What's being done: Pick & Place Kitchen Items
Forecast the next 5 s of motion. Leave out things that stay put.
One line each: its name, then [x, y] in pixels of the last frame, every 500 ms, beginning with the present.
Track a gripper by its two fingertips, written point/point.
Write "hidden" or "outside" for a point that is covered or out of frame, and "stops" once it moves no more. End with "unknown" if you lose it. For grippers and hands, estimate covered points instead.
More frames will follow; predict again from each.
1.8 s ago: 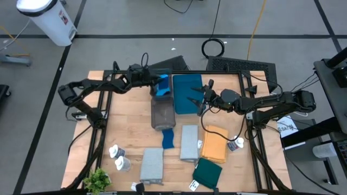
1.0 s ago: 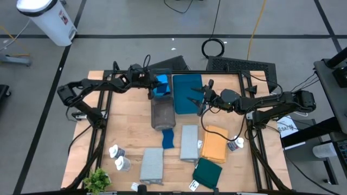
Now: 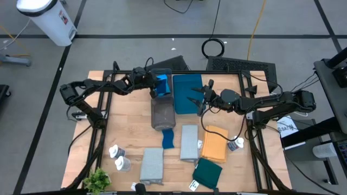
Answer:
robot's left gripper: [162, 80]/[163, 82] [160, 77]/[162, 82] [158, 74]/[161, 80] [159, 75]/[163, 81] [169, 92]/[170, 99] [169, 127]/[168, 135] [168, 139]/[169, 147] [171, 141]/[172, 149] [171, 150]/[171, 157] [171, 143]/[172, 151] [172, 142]/[172, 150]
robot's right gripper: [187, 95]/[190, 88] [187, 95]/[190, 88] [187, 95]/[190, 88] [187, 95]/[190, 88] [187, 101]/[190, 94] [189, 122]/[190, 114] [199, 132]/[198, 123] stops

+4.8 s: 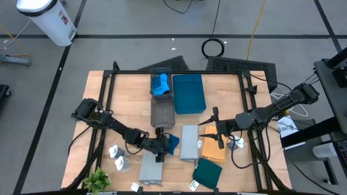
blue sponge cloth: [172, 144] [171, 144] [171, 144] [171, 144] [171, 144] [172, 144] [172, 144] [174, 142] [178, 137] [181, 128] [182, 118]
robot's left gripper: [172, 142]/[172, 150] [169, 142]/[170, 149] [170, 146]/[170, 147] [170, 146]/[171, 149] [164, 142]/[167, 147] [165, 144]/[167, 147] [167, 145]/[167, 145] [170, 143]/[170, 143] [174, 138]/[174, 138] [178, 128]/[178, 128] [179, 118]/[179, 118]
robot's right gripper: [200, 134]/[198, 125] [200, 134]/[198, 125] [200, 134]/[198, 125] [200, 134]/[198, 125] [200, 134]/[198, 125] [200, 134]/[198, 125] [200, 134]/[198, 125] [200, 134]/[198, 125] [200, 134]/[199, 125] [196, 124]/[196, 117] [185, 125]/[185, 118]

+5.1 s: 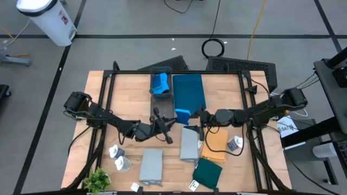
blue sponge cloth: [183, 116] [183, 117] [183, 118] [182, 119] [182, 120] [182, 120] [179, 112] [172, 98] [167, 91] [162, 84] [158, 84]
robot's left gripper: [178, 118]/[179, 118] [179, 119]/[179, 119] [176, 119]/[177, 121] [176, 111]/[178, 121] [182, 112]/[183, 121] [182, 115]/[182, 118] [178, 110]/[178, 110] [170, 87]/[170, 88] [165, 77]/[165, 77] [164, 81]/[165, 81] [158, 72]/[162, 76]
robot's right gripper: [184, 125]/[184, 117] [181, 123]/[182, 119] [182, 122]/[182, 122] [182, 124]/[182, 124] [182, 124]/[182, 124] [182, 124]/[182, 124] [185, 125]/[185, 119] [195, 124]/[194, 115] stops

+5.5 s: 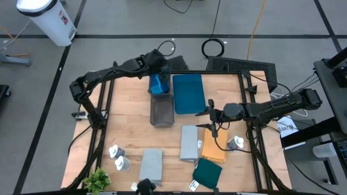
robot's left gripper: [160, 64]/[167, 71] [154, 72]/[158, 83] [135, 89]/[138, 99] [133, 94]/[136, 104] [135, 97]/[138, 106] stops
robot's right gripper: [196, 124]/[195, 116] [196, 124]/[196, 116] [197, 124]/[196, 115] [197, 124]/[196, 115] [197, 124]/[196, 115] [197, 124]/[196, 115] [204, 125]/[204, 117] [212, 126]/[212, 119] [213, 129]/[213, 123] [214, 134]/[214, 128] [213, 131]/[212, 129]

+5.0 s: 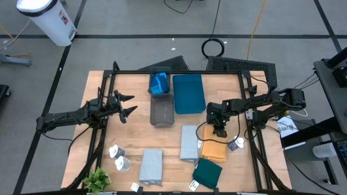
folded orange towel: [214, 144] [216, 135] [214, 123] [200, 121] [193, 109] [191, 103] [190, 101] [189, 100] [188, 98] [188, 96] [187, 96]
robot's right gripper: [213, 131]/[212, 129] [216, 120]/[216, 120] [215, 111]/[215, 111] [201, 110]/[201, 110] [195, 98]/[195, 98] [194, 90]/[194, 90] [188, 89]/[188, 89] [186, 90]/[186, 90] [186, 87]/[186, 87] [187, 88]/[186, 85] [186, 84]/[186, 78]

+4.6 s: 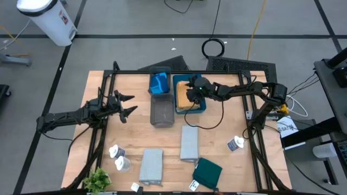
robot's right gripper: [186, 88]/[185, 84] [186, 84]/[186, 78] [185, 99]/[186, 92] [201, 107]/[201, 100] [212, 123]/[209, 116] [214, 130]/[211, 123] [213, 133]/[209, 126] [214, 150]/[209, 144] [208, 146]/[204, 139] [201, 130]/[201, 122] [190, 134]/[190, 127]

